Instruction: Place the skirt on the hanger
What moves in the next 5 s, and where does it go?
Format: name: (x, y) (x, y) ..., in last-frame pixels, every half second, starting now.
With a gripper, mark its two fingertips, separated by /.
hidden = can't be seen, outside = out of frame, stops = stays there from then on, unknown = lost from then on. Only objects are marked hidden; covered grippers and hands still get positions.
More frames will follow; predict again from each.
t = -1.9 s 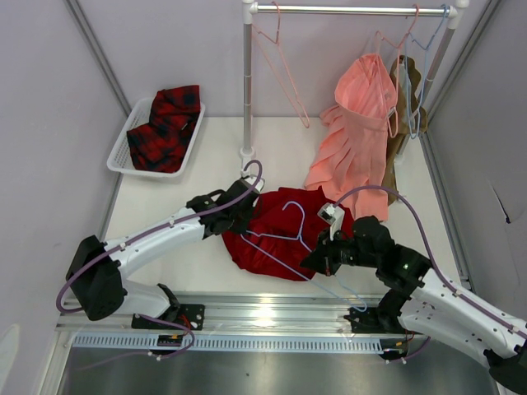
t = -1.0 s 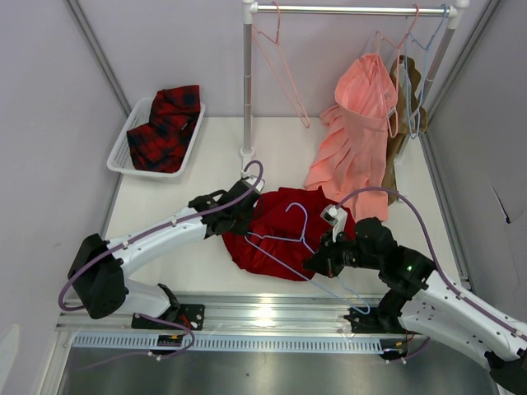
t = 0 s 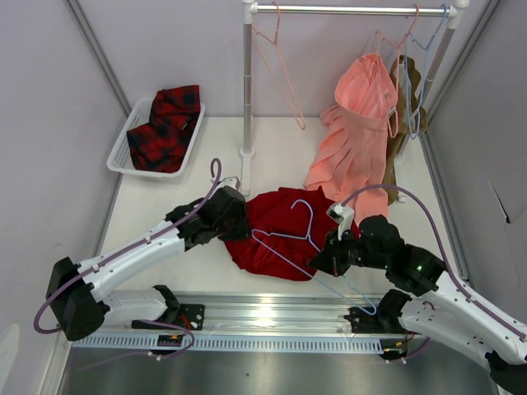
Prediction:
robot's left gripper: (241, 233)/(250, 232) (238, 228)/(245, 226) (238, 225)/(244, 224) (241, 225)/(243, 225) (243, 227)/(243, 227) (243, 229)/(243, 229) (243, 227)/(243, 227) (243, 228)/(243, 228) (242, 226)/(242, 226) (242, 225)/(242, 225) (234, 224)/(234, 224)

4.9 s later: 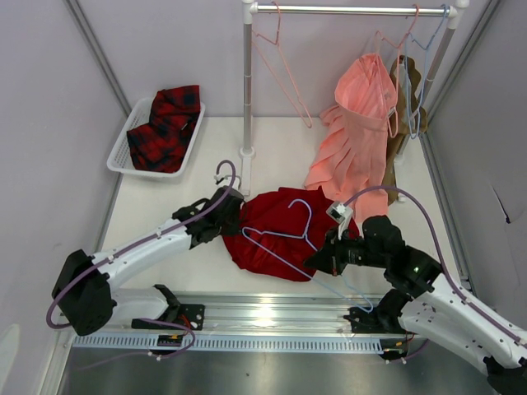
light blue wire hanger: (306, 258) (303, 254) (301, 253) (301, 252) (301, 249) (302, 246) (302, 245) (303, 243) (305, 241) (309, 226) (308, 225)
robot's right gripper: (305, 262)/(305, 262) (302, 259)/(302, 259) (301, 258)/(301, 258) (301, 257)/(301, 257) (303, 252)/(303, 252) (305, 250)/(305, 250) (306, 247)/(306, 247) (309, 243)/(309, 243) (311, 241)/(311, 241) (312, 225)/(312, 225) (311, 226)/(311, 226)

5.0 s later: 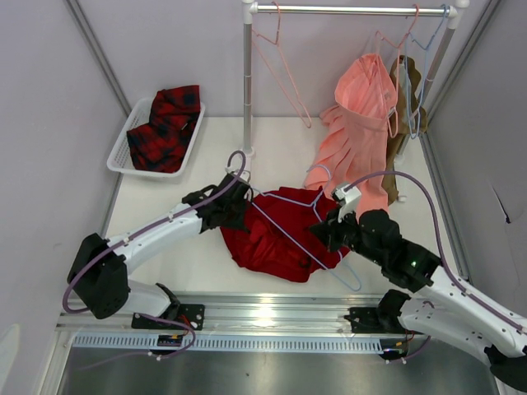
light blue wire hanger: (307, 225) (307, 241) (306, 248) (303, 249) (301, 248) (300, 249) (298, 249) (295, 248) (292, 246) (284, 244) (273, 244)
robot's right gripper: (311, 227)/(311, 227) (310, 243)/(310, 243) (309, 250)/(309, 250) (307, 251)/(307, 251) (305, 249)/(305, 249) (305, 252)/(305, 252) (304, 250)/(304, 250) (300, 252)/(300, 252) (295, 251)/(295, 251) (287, 245)/(287, 245) (278, 247)/(278, 247)

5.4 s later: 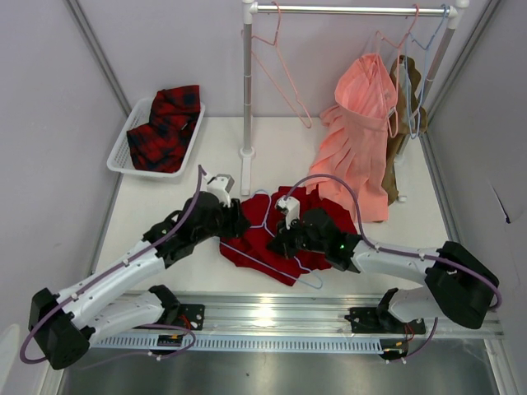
light blue wire hanger: (265, 244) (260, 244) (259, 245) (259, 241) (259, 237) (260, 231) (261, 224) (260, 219) (260, 219) (259, 218) (261, 223)
robot's left gripper: (239, 221)/(250, 223) (250, 217)/(262, 219) (257, 221)/(265, 222) (259, 221)/(259, 221) (256, 216)/(256, 216) (259, 212)/(259, 212) (256, 200)/(256, 200) stops
robot's right gripper: (267, 246)/(267, 246) (262, 245)/(262, 245) (261, 247)/(261, 247) (262, 247)/(277, 237) (293, 236)/(313, 229) (296, 264)/(315, 257) (308, 261)/(330, 256) (288, 271)/(311, 263) (286, 263)/(309, 258) (303, 254)/(303, 254) (328, 242)/(328, 242)

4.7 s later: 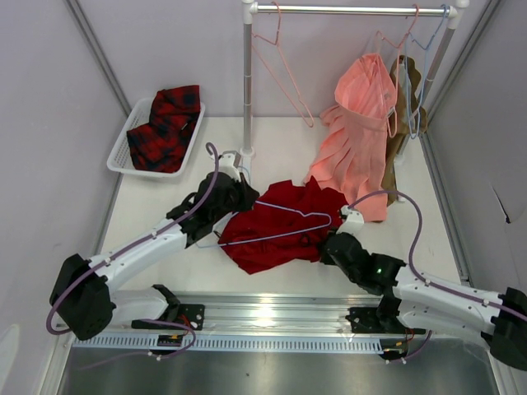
light blue wire hanger: (259, 217) (263, 229) (262, 232) (263, 234) (263, 233) (263, 233) (263, 233) (263, 231) (263, 228) (260, 229) (258, 231)
robot's left gripper: (257, 193)/(257, 193) (262, 205)/(262, 205) (264, 209)/(264, 209) (264, 209)/(264, 209) (265, 208)/(265, 208) (265, 207)/(265, 207) (265, 208)/(265, 208) (265, 206)/(265, 206) (263, 203)/(263, 203) (260, 204)/(260, 204) (257, 205)/(257, 205)
robot's right gripper: (319, 244)/(319, 244) (332, 243)/(332, 243) (326, 250)/(335, 251) (313, 251)/(320, 250) (306, 248)/(311, 247) (308, 248)/(315, 247) (308, 249)/(313, 248) (315, 241)/(315, 241) (322, 237)/(322, 237) (327, 238)/(327, 238) (328, 235)/(328, 235)

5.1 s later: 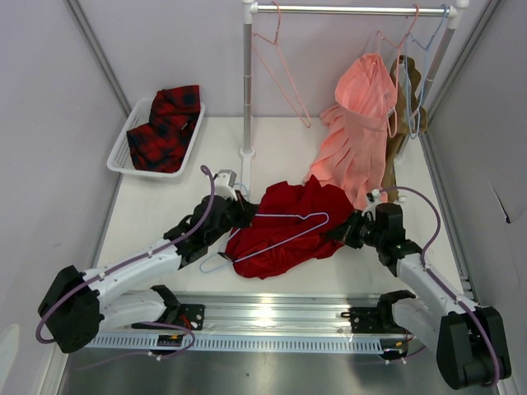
light blue wire hanger: (258, 231) (257, 233) (257, 234) (256, 234) (255, 234) (256, 235) (257, 235) (253, 231) (248, 223) (244, 211) (244, 204)
robot's left gripper: (256, 206)/(256, 206) (256, 208)/(256, 208) (259, 211)/(259, 211) (256, 211)/(256, 211) (256, 211)/(256, 211) (258, 212)/(258, 212) (260, 213)/(260, 213) (256, 210)/(256, 210) (250, 200)/(250, 200) (248, 183)/(248, 183) (255, 175)/(255, 175)
robot's right gripper: (327, 233)/(327, 233) (330, 227)/(330, 227) (330, 226)/(330, 226) (331, 221)/(331, 221) (332, 218)/(332, 218) (331, 215)/(331, 215) (323, 214)/(323, 214) (314, 210)/(314, 210) (313, 198)/(313, 198) (315, 179)/(315, 179) (316, 184)/(316, 184)

